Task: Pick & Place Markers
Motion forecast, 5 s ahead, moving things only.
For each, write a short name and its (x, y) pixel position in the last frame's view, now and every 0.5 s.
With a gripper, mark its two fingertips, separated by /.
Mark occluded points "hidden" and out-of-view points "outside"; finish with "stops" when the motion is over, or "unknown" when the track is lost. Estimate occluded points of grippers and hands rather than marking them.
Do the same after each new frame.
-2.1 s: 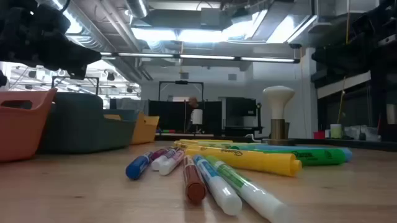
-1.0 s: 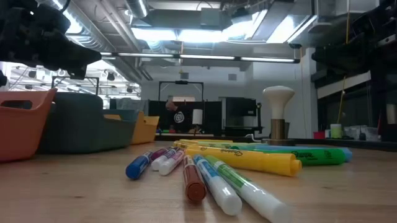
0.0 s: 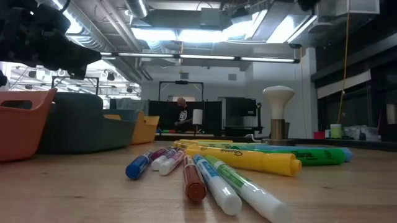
yellow highlighter: (202, 142) (202, 142) (202, 142) (202, 142) (202, 142) (202, 142) (202, 142) (202, 142) (201, 142) (198, 142) (194, 142)
robot's right gripper: outside outside (349, 10)/(338, 14) (249, 70)/(247, 71) (194, 93)/(194, 93) (195, 120)/(197, 119) (189, 130)/(198, 129) (183, 140)/(190, 138) (190, 146)/(198, 145) (195, 149)/(202, 148) (200, 149)/(200, 149)

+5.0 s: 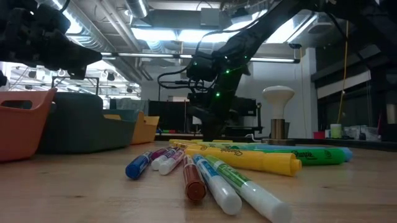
yellow highlighter: (194, 142) (194, 142) (198, 142) (198, 142) (198, 142) (198, 142) (197, 142) (195, 142) (197, 140) (200, 135) (193, 109)
robot's right gripper: (200, 149)/(200, 149) (200, 148)/(200, 147) (197, 133)/(197, 133) (182, 125)/(184, 125) (172, 124)/(180, 124) (170, 138)/(178, 136) (172, 142)/(180, 141) (174, 147)/(179, 147) (180, 150)/(181, 149) (184, 140)/(185, 140) (178, 108)/(179, 108)

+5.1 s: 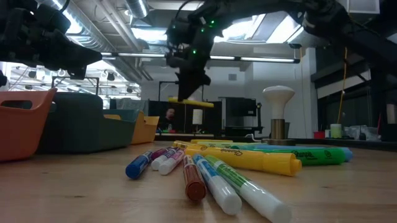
yellow highlighter: (191, 102) (169, 86) (147, 70) (134, 68) (133, 88) hidden hidden hidden hidden hidden hidden
robot's right gripper: (176, 102)/(177, 103) (146, 74)/(147, 75) (134, 48)/(136, 49) (126, 72)/(129, 73) (129, 82)/(132, 84) (127, 82)/(135, 87) (125, 86)/(132, 91) (139, 92)/(146, 98) (165, 92)/(170, 102) (202, 83)/(204, 97) (221, 101)/(213, 107)

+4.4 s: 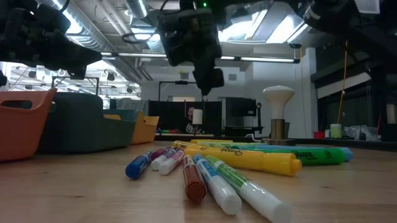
pale yellow-green highlighter: (231, 146) (231, 146) (231, 146) (230, 146) (226, 146) (209, 132) (183, 98) (167, 70) (153, 43) (159, 58) (150, 56)
robot's right gripper: (197, 86)/(200, 99) (217, 98)/(211, 105) (237, 103)/(226, 107) (230, 140)/(220, 137) (211, 158)/(207, 155) (198, 154)/(198, 154) (168, 98)/(169, 100) (149, 57)/(150, 60) (146, 41)/(146, 42) (150, 61)/(149, 60) (141, 60)/(138, 58)

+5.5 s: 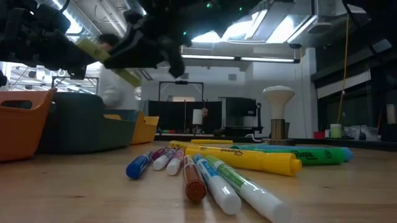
robot's right gripper: (101, 65)/(100, 62) (90, 61)/(89, 56) (89, 59)/(90, 52) (100, 66)/(106, 66) (137, 71)/(141, 76) (180, 84)/(180, 88) (185, 77)/(186, 82) (189, 79)/(187, 84) (181, 101)/(185, 108) (184, 108)/(193, 120) (227, 113)/(223, 117)

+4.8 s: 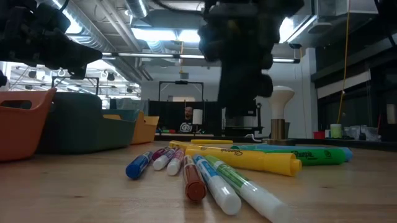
teal highlighter: (265, 149) (265, 149) (265, 149) (263, 149) (250, 148) (235, 147) (209, 133) (167, 83) (132, 38) (105, 21) (86, 30)
robot's right gripper: (211, 111)/(216, 119) (236, 124)/(228, 120) (251, 137)/(238, 131) (249, 162)/(233, 155) (238, 161)/(233, 160) (221, 156)/(219, 154) (201, 139)/(200, 137) (165, 89)/(165, 88) (124, 37)/(126, 39) (103, 11)/(104, 14) (83, 32)/(85, 34)

